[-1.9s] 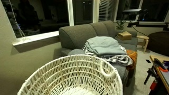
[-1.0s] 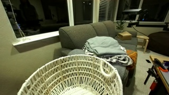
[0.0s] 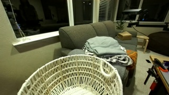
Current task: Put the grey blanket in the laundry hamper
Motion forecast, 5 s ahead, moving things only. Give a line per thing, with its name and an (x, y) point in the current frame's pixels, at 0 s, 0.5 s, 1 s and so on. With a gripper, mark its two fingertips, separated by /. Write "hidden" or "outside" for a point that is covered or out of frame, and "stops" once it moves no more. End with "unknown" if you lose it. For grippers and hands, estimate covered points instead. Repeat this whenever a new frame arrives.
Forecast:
gripper: (132, 9)/(133, 7) (132, 9)/(133, 7) (132, 9)/(133, 7) (131, 12)/(131, 10) (126, 17)/(125, 17) (121, 24)/(117, 27) (120, 30)/(115, 34) (120, 34)/(114, 38) (118, 35)/(112, 40) (118, 36)/(112, 41) (114, 42)/(109, 48)

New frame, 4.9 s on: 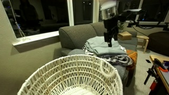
gripper: (116, 41)/(110, 47) (111, 43)/(105, 48) (107, 45)/(101, 50) (106, 47)/(99, 52) (105, 49)/(99, 54) (106, 50)/(100, 56) (105, 50)/(99, 55) (105, 50)/(99, 56) (105, 52)/(101, 56) (104, 55)/(102, 56) (104, 53)/(100, 56)

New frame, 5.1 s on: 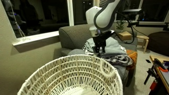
grey blanket: (105, 47) (105, 47) (105, 47) (105, 47) (105, 47) (105, 46) (105, 46) (104, 45) (104, 42) (104, 39) (104, 37)
gripper: (104, 52)/(99, 55) (103, 50)/(97, 55) (104, 50)/(98, 55) (104, 50)/(99, 56) (104, 50)/(100, 54) (102, 51)/(101, 52) (100, 45)/(100, 46) (100, 40)/(100, 40) (101, 33)/(101, 33) (102, 26)/(102, 26) (102, 21)/(102, 22)

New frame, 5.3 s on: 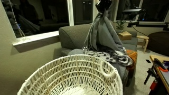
grey blanket: (104, 36) (103, 31) (102, 29) (101, 28) (101, 28) (102, 26) (102, 25) (100, 25) (99, 24) (98, 24) (91, 29)
gripper: (103, 18)/(102, 18) (103, 10)/(103, 10) (101, 6)/(101, 7) (100, 4)/(99, 4) (99, 0)/(99, 1) outside outside outside outside outside outside

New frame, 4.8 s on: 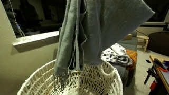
grey blanket: (96, 25) (83, 35) (89, 45) (84, 46) (83, 48) (83, 52) (80, 58) (78, 61) (77, 64) (81, 74) (87, 92)
gripper: outside outside outside outside outside outside outside (74, 6)/(74, 6) (74, 12)/(74, 12) (75, 17)/(75, 17) (75, 14)/(75, 15)

